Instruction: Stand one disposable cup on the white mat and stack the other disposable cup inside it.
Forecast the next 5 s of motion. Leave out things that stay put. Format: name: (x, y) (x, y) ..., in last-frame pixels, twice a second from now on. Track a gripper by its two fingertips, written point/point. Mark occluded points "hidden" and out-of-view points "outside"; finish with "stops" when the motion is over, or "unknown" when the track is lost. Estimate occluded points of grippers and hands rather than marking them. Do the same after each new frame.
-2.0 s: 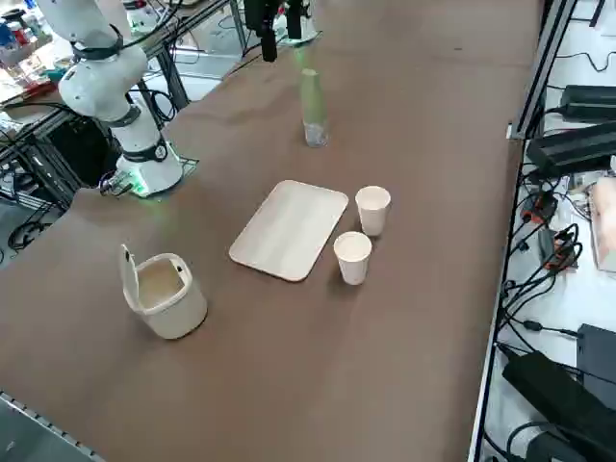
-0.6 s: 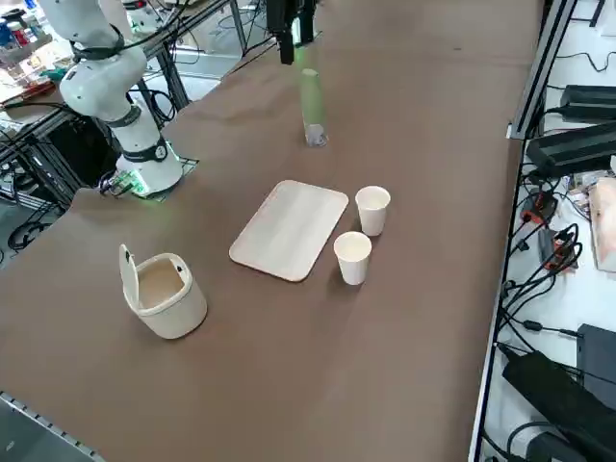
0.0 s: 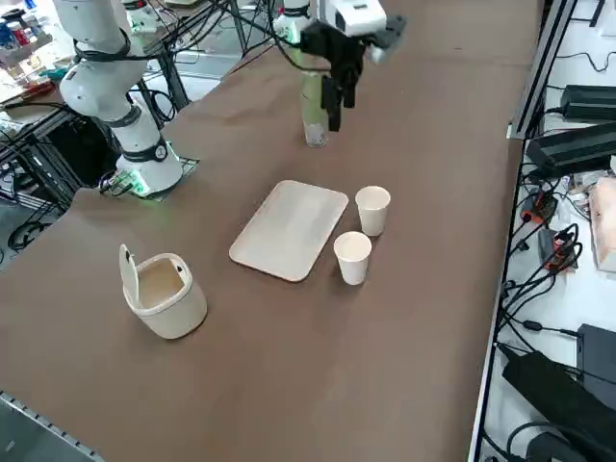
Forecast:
white disposable cup: (372, 210) (372, 210) (372, 210) (372, 210) (372, 211) (372, 213) (360, 206) (336, 191) (312, 176) (293, 172) (277, 179)
gripper: (334, 131)/(350, 108) (354, 164)/(365, 143) (358, 190)/(366, 172) (366, 199)/(373, 183) (373, 203)/(379, 188) (374, 203)/(377, 197) (379, 195)/(379, 195) (358, 171)/(358, 170) (324, 155)/(324, 154) (296, 155)/(296, 154) (285, 165)/(286, 164)

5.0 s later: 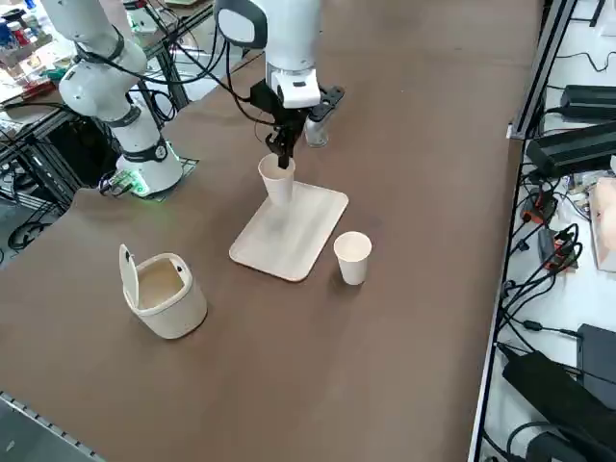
white disposable cup: (277, 179) (276, 191) (274, 202) (275, 208) (276, 213) stops
gripper: (285, 165)/(286, 164) (283, 175)/(283, 175) (282, 189)/(282, 188) (284, 198)/(285, 198) (283, 206)/(286, 202) (282, 200)/(297, 181) (286, 160)/(305, 140) (301, 189)/(318, 165) (326, 220)/(338, 194) (346, 237)/(355, 210) (360, 247)/(370, 218)

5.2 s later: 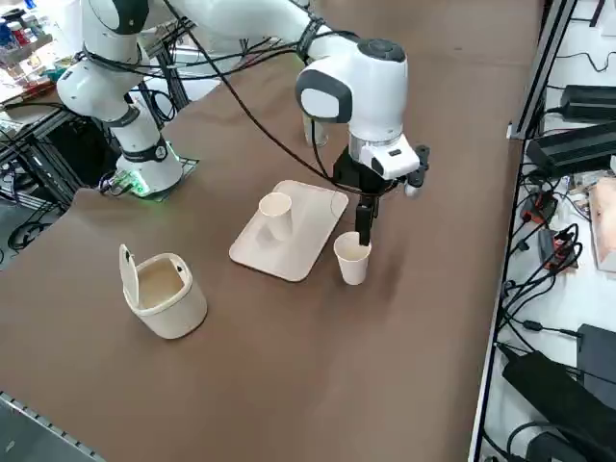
white disposable cup: (353, 257) (353, 258) (345, 244) (329, 216) (312, 187) (291, 175) (270, 178) (269, 181) (271, 195) (275, 212) (275, 212)
gripper: (364, 244)/(373, 217) (353, 252)/(363, 226) (353, 249)/(357, 239) (356, 235)/(356, 234) (325, 179)/(325, 178) (293, 152)/(293, 152) (275, 165)/(276, 164) (274, 167)/(275, 167) (274, 172)/(275, 172) (271, 179)/(278, 172) (272, 168)/(292, 147)

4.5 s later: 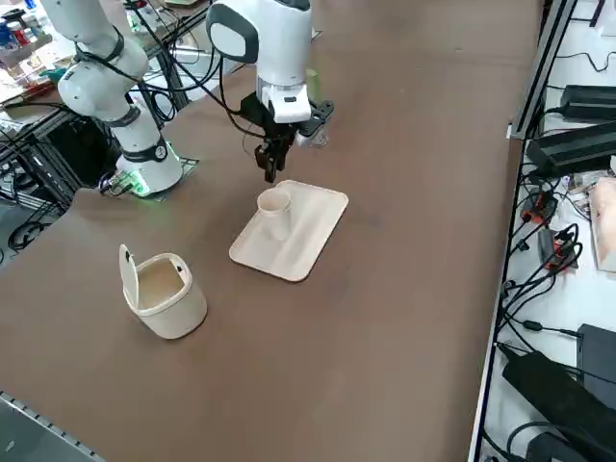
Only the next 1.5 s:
gripper: (271, 179)/(278, 172) (272, 168)/(292, 147) (275, 92)/(300, 69) (262, 53)/(289, 29)

